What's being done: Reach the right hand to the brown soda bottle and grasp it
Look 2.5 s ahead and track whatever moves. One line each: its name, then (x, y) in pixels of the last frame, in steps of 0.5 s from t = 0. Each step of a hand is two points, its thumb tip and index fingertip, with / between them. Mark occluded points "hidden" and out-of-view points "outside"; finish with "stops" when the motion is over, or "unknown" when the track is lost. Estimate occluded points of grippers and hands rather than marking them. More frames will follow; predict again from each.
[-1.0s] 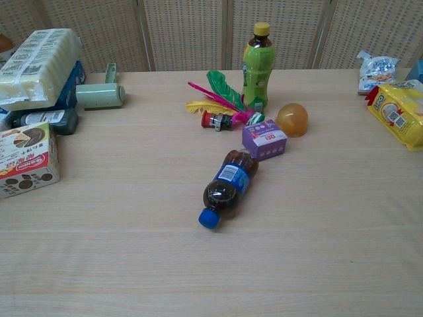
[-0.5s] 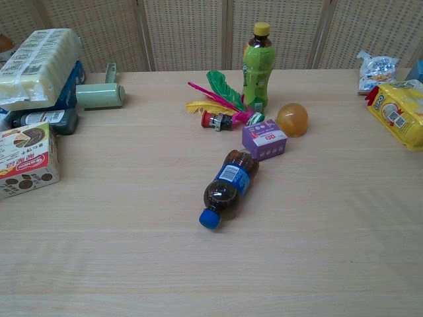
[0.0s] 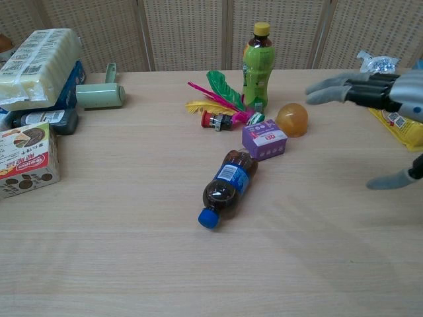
brown soda bottle with blue cap: (229, 186) (229, 186) (229, 186) (229, 186) (236, 185) (262, 184)
robot hand: (368, 185)/(307, 100) (301, 199)/(223, 144) (266, 191)/(188, 157) (265, 189)/(192, 167) (274, 195)/(208, 183) (279, 193)/(239, 187)

